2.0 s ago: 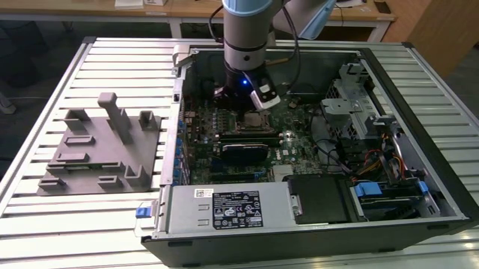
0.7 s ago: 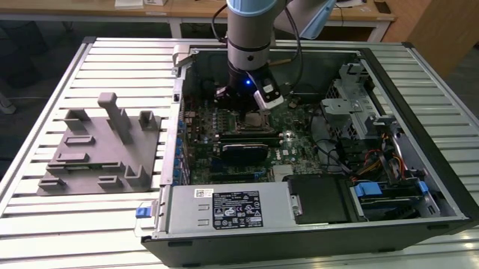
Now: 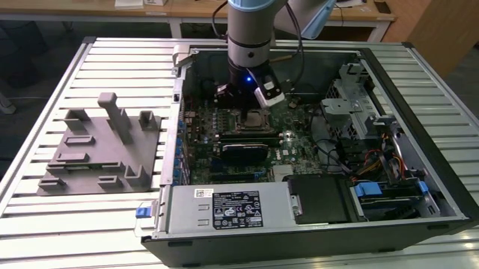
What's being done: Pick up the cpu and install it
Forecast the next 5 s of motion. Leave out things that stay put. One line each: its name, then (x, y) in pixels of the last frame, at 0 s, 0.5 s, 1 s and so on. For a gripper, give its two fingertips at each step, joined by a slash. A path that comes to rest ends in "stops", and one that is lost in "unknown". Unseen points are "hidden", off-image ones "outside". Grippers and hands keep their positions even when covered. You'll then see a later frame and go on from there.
gripper: (244, 120)/(244, 120) (244, 118)/(244, 118) (245, 115)/(244, 115) (245, 112)/(245, 112) (245, 111)/(245, 111) (246, 111)/(246, 111) (252, 111)/(252, 111) stops

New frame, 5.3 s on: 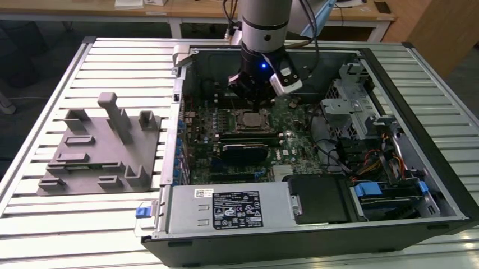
gripper: (255, 113)/(255, 113) (251, 113)/(251, 113) (245, 113)/(244, 113) (238, 113)/(238, 113) (233, 113)/(233, 113) (229, 113)/(228, 113) (226, 111)/(226, 111) (224, 107)/(224, 107) (223, 103)/(223, 103) stops

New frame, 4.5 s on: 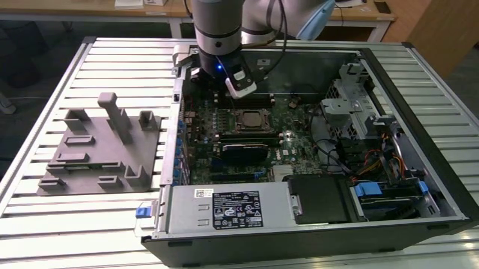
metal CPU socket lever: (232, 102) (232, 102) (232, 102) (232, 102) (232, 102) (233, 102) (238, 103) (242, 104) (247, 104) stops
gripper: (223, 101)/(223, 101) (223, 100)/(222, 100) (223, 98)/(223, 98) (223, 97)/(223, 97) (223, 96)/(222, 96) (224, 96)/(224, 96) (229, 96)/(229, 96) (236, 96)/(236, 96) (240, 96)/(240, 96) stops

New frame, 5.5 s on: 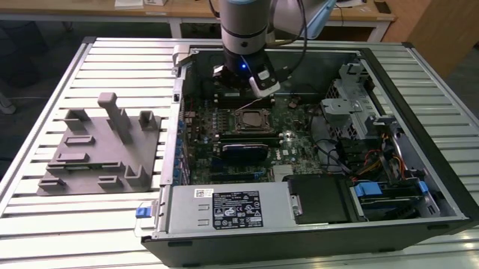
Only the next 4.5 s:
gripper: (243, 98)/(243, 98) (245, 99)/(245, 99) (249, 99)/(248, 99) (251, 100)/(251, 100) (252, 101)/(252, 101) (253, 102)/(253, 102) stops

